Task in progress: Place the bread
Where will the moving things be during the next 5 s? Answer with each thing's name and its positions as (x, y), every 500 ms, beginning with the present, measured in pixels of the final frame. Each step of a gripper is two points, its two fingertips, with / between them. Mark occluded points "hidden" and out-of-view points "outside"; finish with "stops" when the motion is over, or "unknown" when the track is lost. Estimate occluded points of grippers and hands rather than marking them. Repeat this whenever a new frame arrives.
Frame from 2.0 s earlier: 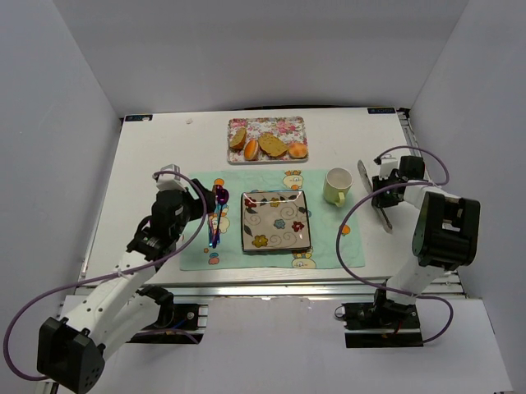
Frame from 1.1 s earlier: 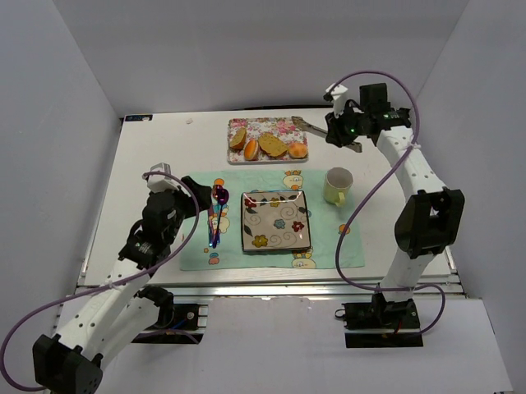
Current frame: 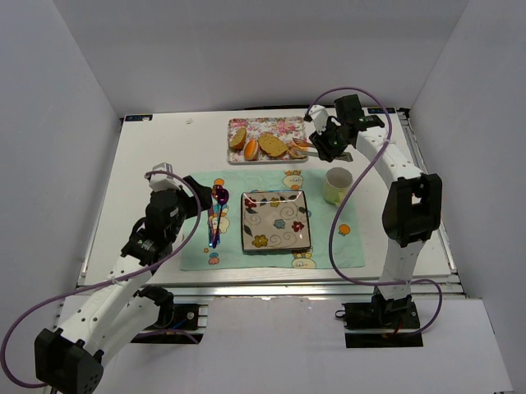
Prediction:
metal tongs: (321, 150) (321, 150) (321, 152) (320, 153) (319, 156) (318, 150) (315, 157) (308, 187) (303, 208) (301, 195) (298, 165)
round orange bun: (298, 150) (298, 150) (298, 150) (298, 150) (297, 150) (295, 142) (286, 149) (275, 184) (269, 212) stops
robot's right gripper: (321, 158)/(328, 150) (321, 158)/(328, 149) (319, 159)/(327, 149) (320, 161)/(328, 150) (320, 162)/(325, 157) (319, 155)/(323, 151) (317, 155)/(320, 151) (310, 210)/(312, 205) (305, 215)/(308, 204) (298, 190)/(301, 181) (300, 165)/(304, 158)

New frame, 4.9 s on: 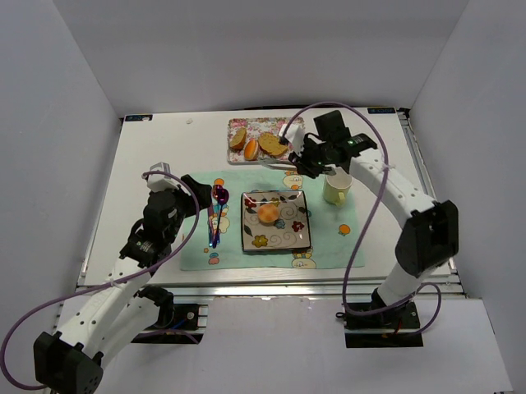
metal tongs: (298, 167) (298, 156) (297, 154) (296, 154) (295, 155) (300, 159) (314, 187) (321, 217) (320, 205) (387, 177) (384, 190)
large bread slice: (273, 145) (273, 145) (273, 144) (272, 144) (271, 144) (273, 147) (276, 170) (280, 206) stops
robot's left gripper: (189, 193)/(209, 185) (189, 192)/(209, 184) (191, 191)/(211, 183) (191, 191)/(212, 183) (192, 191)/(212, 184) (192, 191)/(212, 184) (193, 190)/(213, 183) (193, 190)/(213, 184) (195, 190)/(214, 184) (206, 188)/(216, 185) (203, 189)/(220, 184)
robot's right gripper: (299, 172)/(302, 165) (300, 160)/(304, 152) (299, 164)/(303, 155) (300, 161)/(304, 152) (301, 160)/(302, 155) (306, 156)/(308, 152) (322, 209)/(324, 204) (322, 225)/(325, 215) (326, 193)/(326, 193) (390, 192)/(392, 192) (376, 204)/(399, 206)

